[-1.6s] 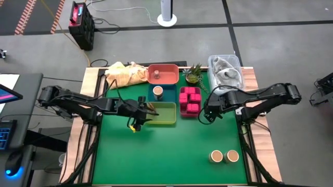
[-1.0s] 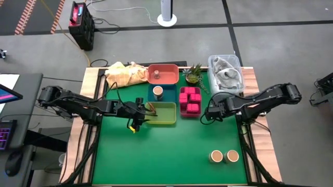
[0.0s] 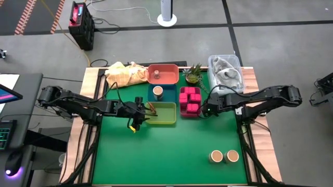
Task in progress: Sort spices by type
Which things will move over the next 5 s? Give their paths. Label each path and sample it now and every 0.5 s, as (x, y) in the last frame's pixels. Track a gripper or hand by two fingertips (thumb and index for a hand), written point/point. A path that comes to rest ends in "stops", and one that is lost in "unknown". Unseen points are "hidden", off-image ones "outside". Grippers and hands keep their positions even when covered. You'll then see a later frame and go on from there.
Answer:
robot's left gripper: (151, 110)/(150, 118) (146, 107)/(146, 115) (143, 101)/(144, 109) (143, 102)/(144, 110) (142, 102)/(143, 109) (142, 102)/(143, 109) (141, 101)/(143, 109) (141, 102)/(142, 110) stops
robot's right gripper: (208, 110)/(215, 107) (206, 113)/(211, 110) (191, 99)/(196, 94) (165, 79)/(168, 73) (163, 79)/(165, 74) (163, 80)/(166, 73) (166, 81)/(169, 72) (178, 110)/(180, 99) (193, 144)/(197, 132) (209, 160)/(213, 144) (210, 160)/(216, 145)

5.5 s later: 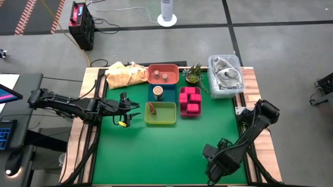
robot's right gripper: (212, 163)/(219, 149) (211, 164)/(216, 152) (203, 154)/(205, 143) (184, 122)/(185, 111) (171, 101)/(172, 91) (168, 101)/(168, 92) (169, 97)/(169, 87) (172, 98)/(174, 87) (183, 121)/(184, 108) (206, 143)/(213, 132) (222, 158)/(231, 148)

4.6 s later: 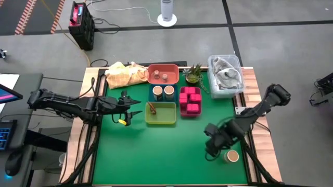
spice canister with tan lid: (231, 156) (231, 156) (231, 156) hidden hidden hidden (171, 104) (165, 100) (163, 96) stops
robot's right gripper: (209, 147)/(216, 137) (224, 158)/(234, 148) (226, 161)/(235, 152) (227, 163)/(235, 155) (222, 160)/(229, 152) (201, 142)/(206, 133) (177, 119)/(180, 109) (165, 104)/(168, 95) (166, 98)/(170, 88) (167, 100)/(170, 91) (165, 99)/(170, 87)

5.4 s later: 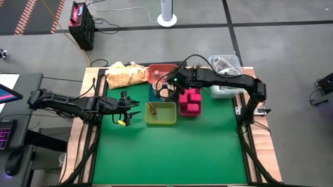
robot's left gripper: (140, 103)/(141, 111) (137, 101)/(138, 109) (136, 101)/(137, 109) (136, 98)/(137, 107) (128, 97)/(129, 106) (126, 99)/(128, 107) (127, 101)/(129, 108) (129, 103)/(131, 110) stops
robot's right gripper: (167, 91)/(173, 79) (180, 88)/(187, 77) (191, 86)/(197, 76) (192, 89)/(197, 79) (207, 92)/(212, 82) (216, 98)/(219, 87) (216, 97)/(219, 87) (210, 99)/(214, 89) stops

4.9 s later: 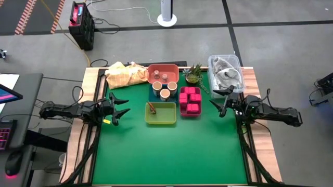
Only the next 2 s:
hand on the left: outside outside outside (1, 172)/(9, 166) (1, 165)/(11, 155)

